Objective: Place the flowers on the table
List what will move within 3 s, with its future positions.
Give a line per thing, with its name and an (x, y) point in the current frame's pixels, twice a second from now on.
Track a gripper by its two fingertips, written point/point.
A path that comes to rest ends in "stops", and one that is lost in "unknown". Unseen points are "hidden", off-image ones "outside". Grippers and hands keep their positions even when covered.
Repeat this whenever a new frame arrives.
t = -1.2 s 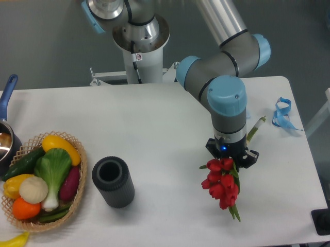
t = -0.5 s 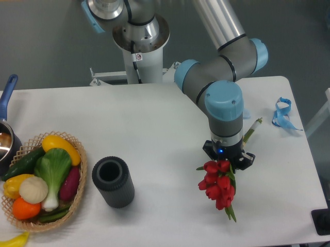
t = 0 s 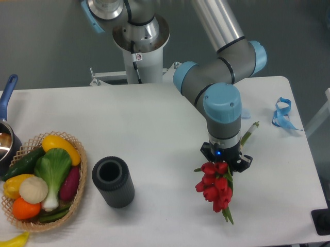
red tulip bouquet: (223, 177) (219, 180) (213, 182) (208, 184) stops
gripper: (233, 173)/(221, 168) (228, 176)/(216, 172) (225, 181)/(210, 175) (229, 181)/(206, 171) (234, 177)/(206, 166) (245, 169)/(216, 159) (251, 158)/(223, 146)

